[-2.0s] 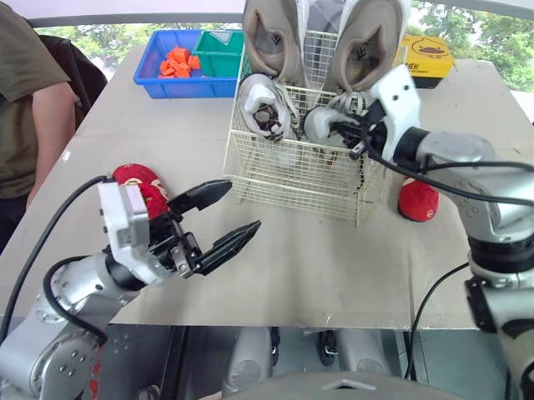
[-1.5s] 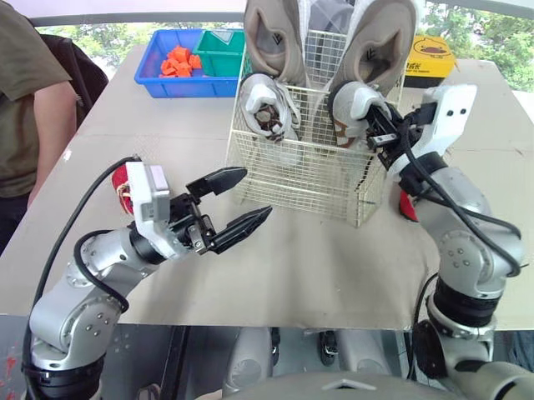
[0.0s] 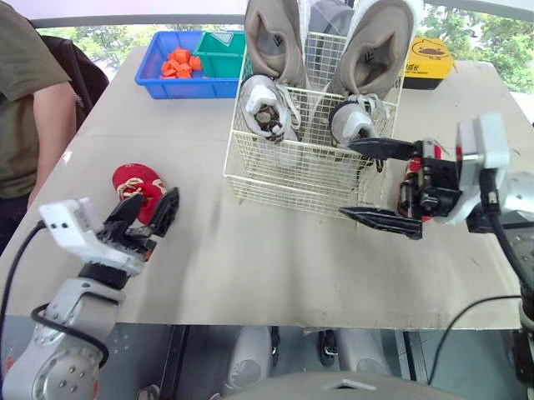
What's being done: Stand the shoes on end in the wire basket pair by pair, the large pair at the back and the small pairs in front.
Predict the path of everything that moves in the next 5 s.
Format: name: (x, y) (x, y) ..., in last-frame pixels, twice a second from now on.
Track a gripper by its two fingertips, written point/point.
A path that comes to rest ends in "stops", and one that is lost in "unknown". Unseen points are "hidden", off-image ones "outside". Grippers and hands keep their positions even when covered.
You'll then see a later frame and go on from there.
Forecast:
small red shoe: (142, 196) (147, 194) (135, 172) (241, 171) (295, 180) (299, 192) (295, 194) (263, 162) (252, 158) (234, 133) (235, 121)
left gripper: (141, 195)/(176, 188) (143, 210)/(173, 200) (141, 192)/(150, 191) (204, 182)/(218, 198) (238, 169)/(252, 201) (245, 152)/(253, 197) (245, 144)/(253, 188) (221, 162)/(248, 164) (235, 149)/(247, 152) (232, 130)/(238, 134) (226, 124)/(231, 129)
right gripper: (347, 145)/(339, 209) (327, 166)/(329, 234) (321, 167)/(323, 235) (348, 56)/(350, 133) (348, 50)/(350, 113) (327, 124)/(328, 156) (306, 176)/(305, 184) (289, 148)/(284, 160) (296, 131)/(287, 156) (330, 141)/(317, 190) (359, 158)/(342, 218)

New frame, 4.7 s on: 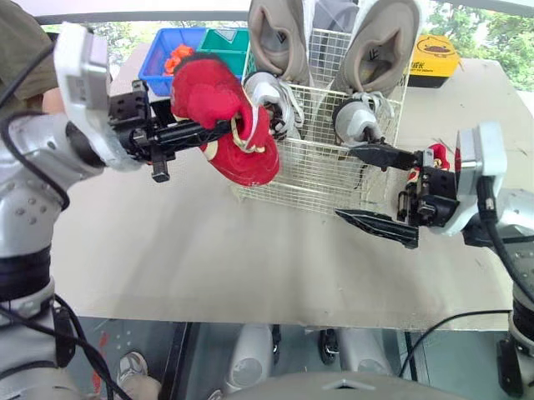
small red shoe: (225, 119) (241, 123) (257, 151) (269, 152) (272, 152) (272, 152) (268, 153) stops
small red shoe: (426, 183) (426, 183) (426, 183) (426, 183) (426, 183) (431, 183) (456, 117) (385, 97) (364, 149) (359, 170) (357, 173)
left gripper: (227, 122)/(233, 126) (225, 126)/(229, 132) (249, 127)/(259, 167) (231, 146)/(244, 183) (271, 202)/(290, 254) (289, 199)/(310, 257) (293, 188)/(310, 236) (275, 176)/(293, 218) (254, 192)/(275, 237) (252, 188)/(275, 233) (234, 209)/(258, 238)
right gripper: (349, 151)/(335, 211) (366, 163)/(347, 223) (368, 166)/(347, 224) (391, 175)/(370, 220) (458, 160)/(423, 175) (434, 176)/(429, 180) (466, 113)/(459, 118) (408, 94)/(390, 102) (389, 158)/(370, 165) (383, 176)/(364, 184) (393, 197)/(360, 229)

